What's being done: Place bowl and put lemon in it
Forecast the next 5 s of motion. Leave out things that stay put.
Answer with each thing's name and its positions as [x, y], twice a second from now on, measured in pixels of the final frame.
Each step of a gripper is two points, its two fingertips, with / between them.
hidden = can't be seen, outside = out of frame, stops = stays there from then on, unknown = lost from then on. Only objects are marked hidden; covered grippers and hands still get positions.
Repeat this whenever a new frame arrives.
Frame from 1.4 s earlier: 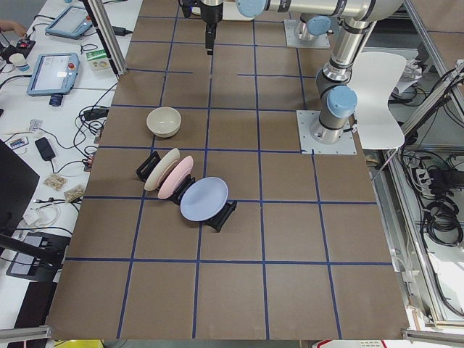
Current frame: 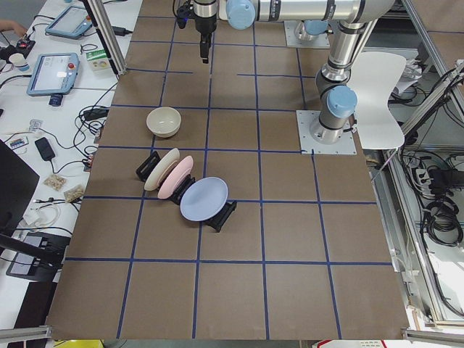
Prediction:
cream bowl: [164, 122] [164, 122] [164, 122] [164, 122] [165, 119] [173, 102] [181, 84] [192, 75] [205, 69] stops
yellow lemon: hidden [208, 3] [208, 3] [208, 3] [208, 3] hidden hidden hidden [210, 1] [210, 14] [210, 29]
left gripper: [205, 63]/[204, 58] [183, 88]/[181, 83] [165, 117]/[162, 112] [158, 135]/[155, 129] [160, 137]/[157, 132] [169, 118]/[166, 113] [177, 99]/[175, 95] [189, 87]/[188, 84] [201, 79]/[201, 75] [205, 76]/[204, 72] [206, 74]/[204, 69]
right gripper: outside outside outside outside [212, 5]/[204, 1] outside outside outside [213, 1]/[207, 0] [213, 15]/[207, 12] [213, 32]/[207, 28]

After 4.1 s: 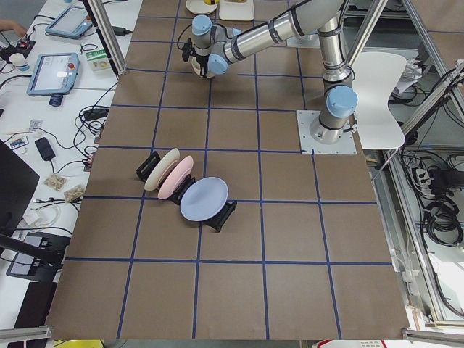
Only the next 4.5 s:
yellow lemon: [210, 1] [210, 16] [210, 32] [209, 46] [209, 56] [208, 65] [208, 70] stops
left gripper: [204, 78]/[204, 74] [205, 75]/[204, 71] [206, 73]/[204, 68] [207, 72]/[205, 66] [209, 72]/[207, 66] [210, 72]/[209, 65] [211, 70]/[210, 64] stops
right gripper: [213, 1]/[207, 0] [213, 18]/[207, 15] [213, 35]/[207, 30] [213, 48]/[206, 42] [213, 52]/[206, 47] [213, 56]/[205, 51] [213, 50]/[206, 46] [213, 40]/[207, 36] stops

